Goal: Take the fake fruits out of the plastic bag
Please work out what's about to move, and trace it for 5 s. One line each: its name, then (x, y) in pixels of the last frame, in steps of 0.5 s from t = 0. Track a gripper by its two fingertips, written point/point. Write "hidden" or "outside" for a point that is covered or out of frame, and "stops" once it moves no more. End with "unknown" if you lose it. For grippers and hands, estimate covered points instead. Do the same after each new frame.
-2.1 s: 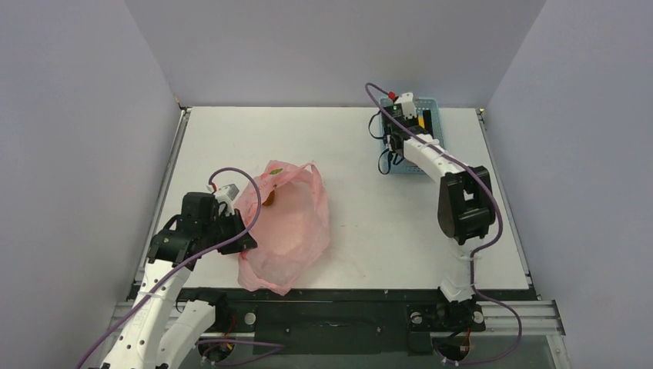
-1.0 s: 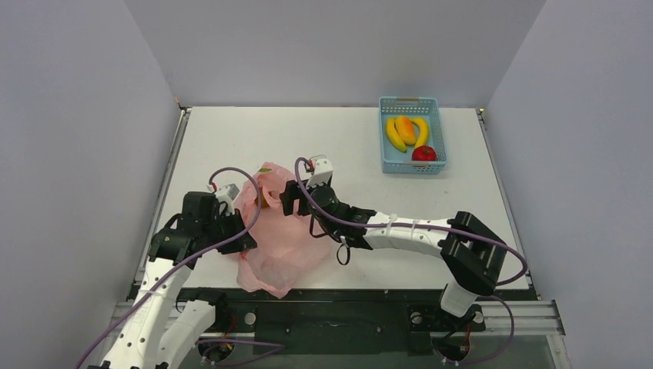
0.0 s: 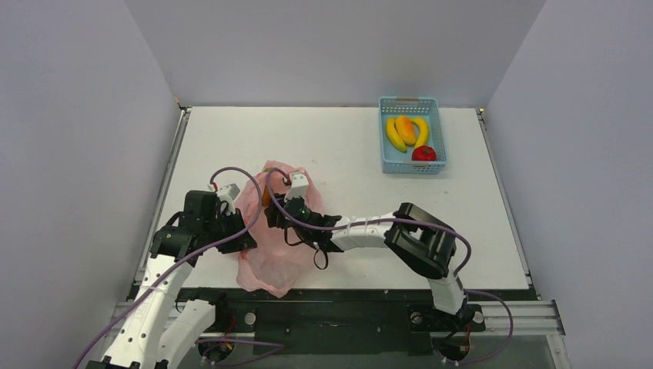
pink plastic bag: (279, 228) (279, 224) (264, 221) (274, 217) (295, 220) (293, 229) (287, 226) (282, 220) (299, 227) (303, 231) (295, 229)
brown fake kiwi: (267, 198) hidden hidden hidden hidden hidden hidden hidden hidden (288, 194) hidden
robot's left gripper: (256, 245)/(256, 245) (257, 245)/(257, 245) (257, 245)/(257, 245) (256, 245)/(256, 245) (261, 247)/(261, 247) (264, 254)/(264, 254) (264, 254)/(264, 254) (264, 254)/(264, 254) (282, 252)/(282, 252) (275, 260)/(275, 260) (275, 259)/(275, 259)
robot's right gripper: (266, 210)/(277, 208) (252, 196)/(267, 197) (239, 192)/(256, 192) (254, 191)/(267, 192) (312, 201)/(326, 203) (291, 199)/(311, 200) (271, 195)/(292, 195) (258, 191)/(278, 191) (301, 204)/(324, 204) (279, 207)/(302, 205) (263, 201)/(286, 199)

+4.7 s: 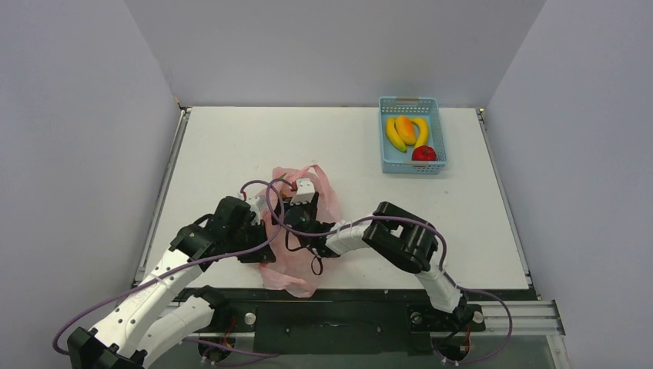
pink plastic bag: (300, 230) (290, 228) (283, 225) (268, 212) (242, 194) (227, 201) stops
brown fake kiwi: (287, 192) hidden hidden hidden (321, 158) hidden hidden hidden (393, 152) stops
robot's left gripper: (275, 259)/(275, 259) (275, 259)/(275, 259) (272, 258)/(272, 258) (266, 247)/(266, 247) (232, 222)/(232, 222) (229, 220)/(232, 219) (225, 220)/(244, 213) (230, 217)/(252, 213) (232, 217)/(254, 214) (222, 197)/(245, 193) (194, 184)/(220, 182)
robot's right gripper: (273, 206)/(296, 204) (255, 198)/(276, 196) (276, 203)/(287, 201) (277, 212)/(287, 209) (304, 174)/(314, 171) (382, 136)/(393, 140) (391, 140)/(402, 143) (390, 146)/(405, 148) (390, 150)/(408, 153) (396, 154)/(422, 156) (447, 167)/(479, 170)

